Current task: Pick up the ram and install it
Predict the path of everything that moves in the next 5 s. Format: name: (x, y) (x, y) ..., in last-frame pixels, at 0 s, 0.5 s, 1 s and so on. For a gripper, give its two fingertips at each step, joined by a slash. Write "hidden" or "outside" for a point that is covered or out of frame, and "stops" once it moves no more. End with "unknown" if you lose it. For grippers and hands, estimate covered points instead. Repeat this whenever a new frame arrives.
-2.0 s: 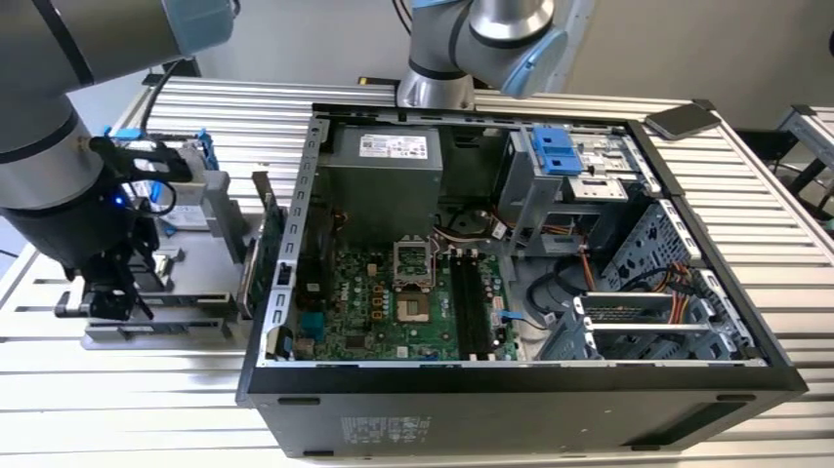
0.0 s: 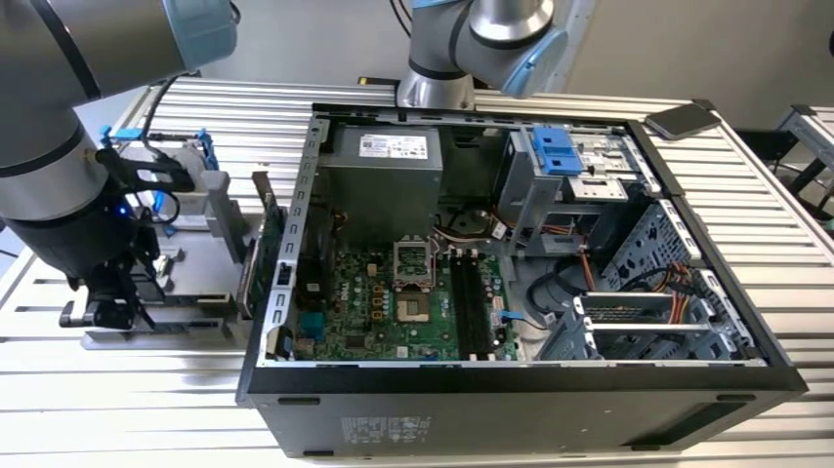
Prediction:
gripper: (156, 273)/(129, 345) (157, 274)/(130, 346) (157, 275)/(131, 346) (158, 276)/(132, 347) (159, 279)/(134, 349) (162, 283)/(136, 353) (166, 286)/(137, 356) (167, 288)/(139, 358) (167, 289)/(139, 358) (158, 327)/(158, 327) (158, 327)/(158, 327)

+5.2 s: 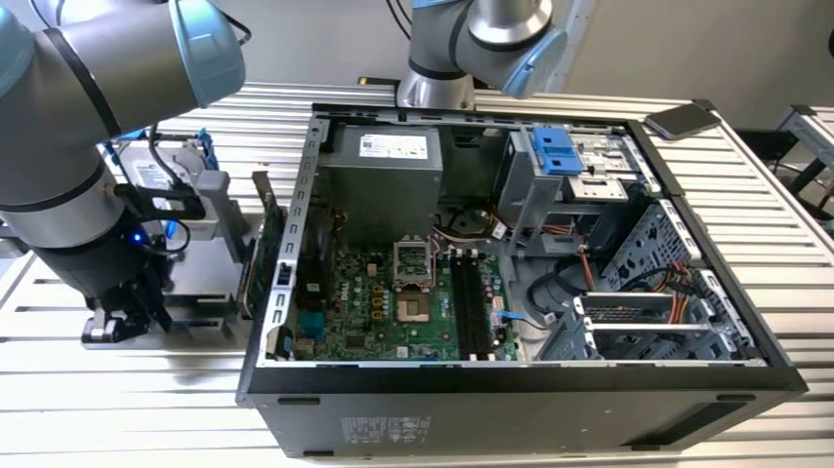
RAM stick: (156, 329) (156, 329) (155, 328) (152, 325) (149, 322) (146, 318) (142, 315) (139, 311) (135, 309) (132, 306) (130, 304)
gripper: (158, 327)/(158, 327) (158, 327)/(158, 327) (158, 327)/(158, 327) (155, 323)/(155, 323) (152, 318)/(152, 318) (149, 315)/(149, 315) (148, 313)/(148, 313) (146, 311)/(146, 311) (143, 307)/(143, 307) stops

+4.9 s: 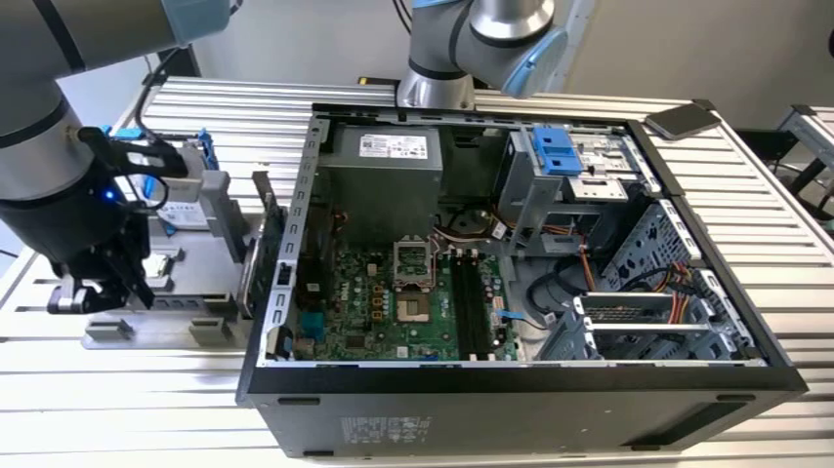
RAM stick: (130, 304) (128, 302) (127, 301) (125, 299) (123, 297) (121, 294) (118, 291) (113, 285) (109, 279) (104, 275) (101, 269)
gripper: (140, 303)/(140, 303) (139, 301)/(139, 301) (138, 300)/(138, 300) (136, 298)/(136, 298) (134, 296)/(134, 296) (132, 292)/(132, 292) (129, 288)/(129, 288) (125, 283)/(125, 283) (120, 276)/(120, 276) (116, 271)/(116, 271) (112, 266)/(112, 266)

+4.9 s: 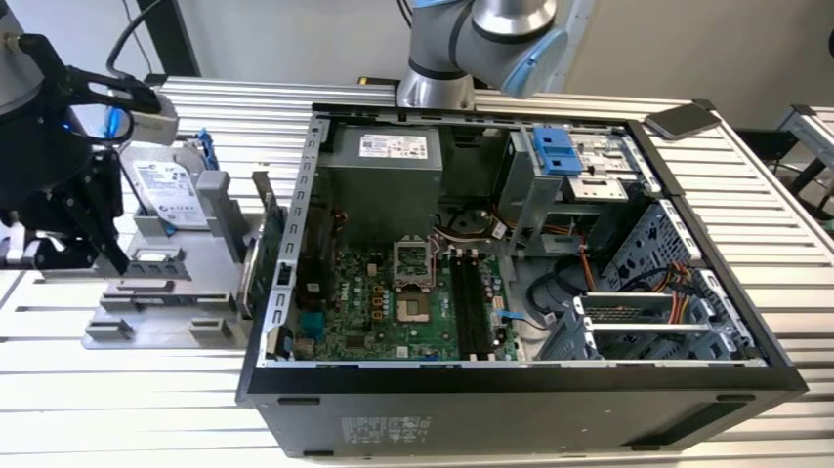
RAM stick: (102, 270) (98, 265) (95, 259) (93, 254) (90, 249) (87, 243) (85, 239) (82, 234) (79, 229) (78, 225) (75, 221)
gripper: (113, 267)/(113, 267) (109, 262)/(109, 262) (105, 256)/(105, 256) (100, 250)/(100, 250) (96, 244)/(96, 244) (92, 239)/(92, 239) (88, 234)/(88, 234) (85, 230)/(85, 230) (81, 225)/(81, 225) (78, 221)/(78, 221) (75, 217)/(75, 217)

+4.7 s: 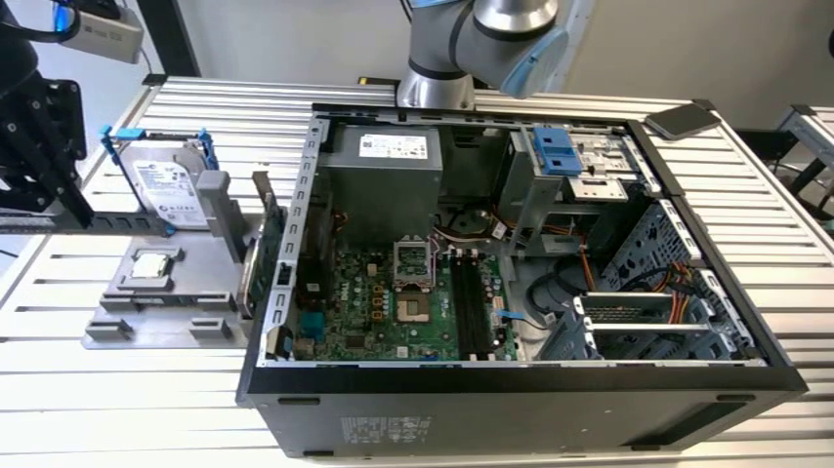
RAM stick: (77, 224) (74, 220) (72, 215) (69, 210) (66, 205) (63, 200) (60, 195) (58, 190) (55, 186) stops
gripper: (77, 220)/(77, 220) (74, 215)/(74, 215) (70, 210)/(70, 210) (66, 205)/(66, 205) (62, 200)/(62, 200) (59, 195)/(59, 195) (55, 190)/(55, 190) (51, 186)/(51, 186) (48, 181)/(48, 181) stops

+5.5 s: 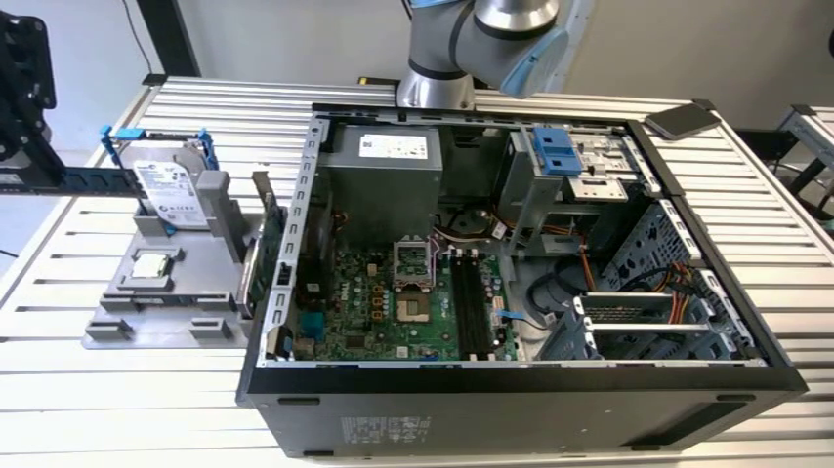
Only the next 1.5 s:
RAM stick: (55, 182) (55, 181) (63, 181) (76, 181)
gripper: (49, 177)/(49, 177) (49, 176)/(49, 176) (54, 176)/(54, 176) (75, 176)/(75, 176)

